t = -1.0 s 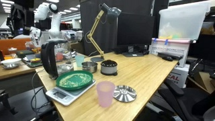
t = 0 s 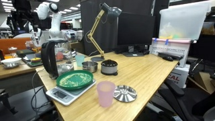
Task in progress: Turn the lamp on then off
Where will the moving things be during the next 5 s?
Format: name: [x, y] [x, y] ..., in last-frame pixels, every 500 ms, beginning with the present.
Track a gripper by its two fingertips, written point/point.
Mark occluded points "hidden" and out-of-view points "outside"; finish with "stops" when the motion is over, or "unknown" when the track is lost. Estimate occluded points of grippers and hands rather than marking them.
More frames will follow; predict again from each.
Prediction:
gripper: [36, 32]/[24, 31] [38, 32]/[25, 31] [43, 32]/[31, 31] [50, 38]/[40, 39] [54, 39]/[45, 40] [55, 39]/[46, 40] [58, 47]/[49, 47] [66, 51]/[58, 51] [68, 55]/[62, 55] [69, 55]/[67, 55] [70, 57]/[70, 57]

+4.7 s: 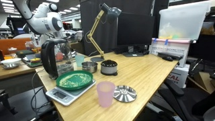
gripper: [69, 58]/[69, 58] [70, 58]/[70, 58] [70, 58]/[70, 58] [69, 61]/[69, 61] [70, 61]/[70, 61] [71, 61]/[70, 61] [72, 60]/[72, 60] [69, 59]/[69, 59] [69, 60]/[69, 60] [68, 62]/[68, 62] [67, 59]/[67, 59]

